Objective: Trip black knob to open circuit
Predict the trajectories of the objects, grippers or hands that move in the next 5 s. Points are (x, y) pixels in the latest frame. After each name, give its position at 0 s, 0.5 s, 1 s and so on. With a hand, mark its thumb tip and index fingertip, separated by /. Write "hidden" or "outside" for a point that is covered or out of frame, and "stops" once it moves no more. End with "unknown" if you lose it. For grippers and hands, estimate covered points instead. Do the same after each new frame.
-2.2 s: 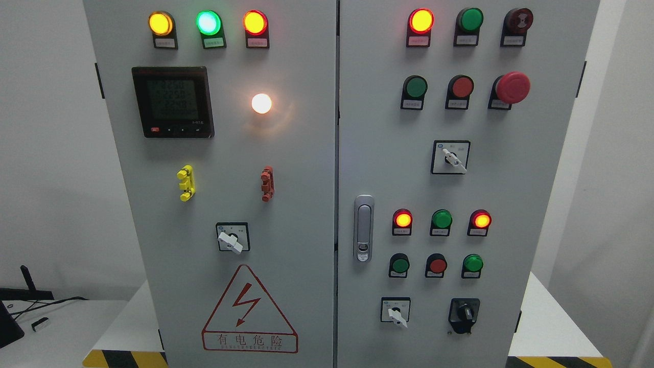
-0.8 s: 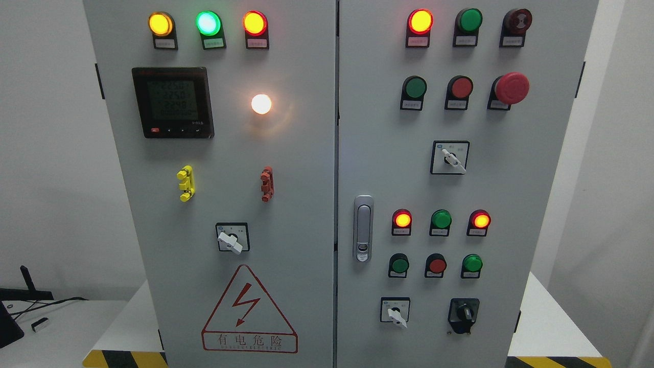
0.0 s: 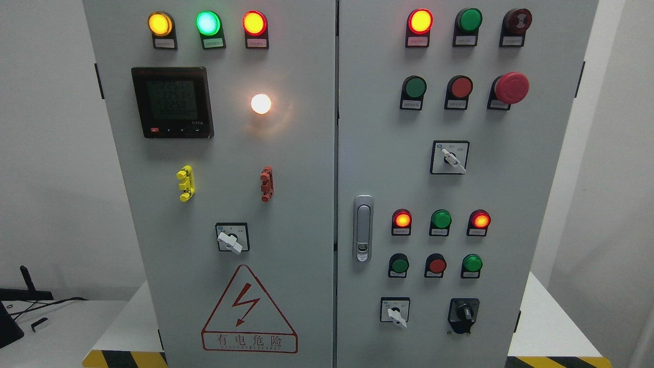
five-fingered robot hand: outside outside outside outside outside (509, 367)/(516, 360) (490, 361)/(496, 350) (479, 354)/(485, 342) (474, 351)/(479, 341) (470, 347)/(474, 338) (470, 338)/(474, 331)

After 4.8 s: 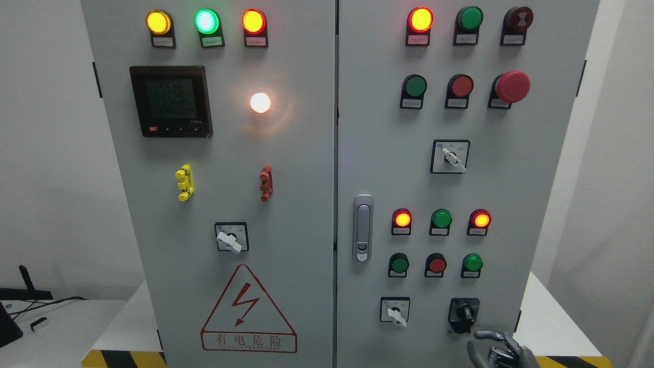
five-fingered robot hand: (470, 342)/(474, 334) (470, 332)/(474, 325) (469, 331)/(474, 324) (465, 331)/(469, 324) (459, 332)/(464, 324) (453, 333)/(459, 325) stops

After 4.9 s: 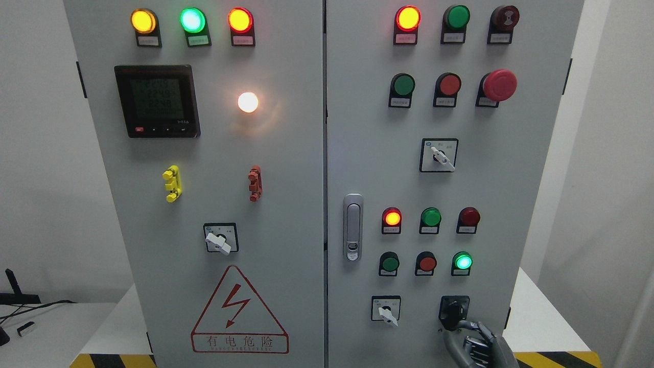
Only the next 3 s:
five-fingered robot hand: (448, 332)/(458, 324) (449, 335)/(455, 330) (463, 340)/(467, 333) (477, 347)/(480, 339) (491, 367)/(495, 362) outside outside

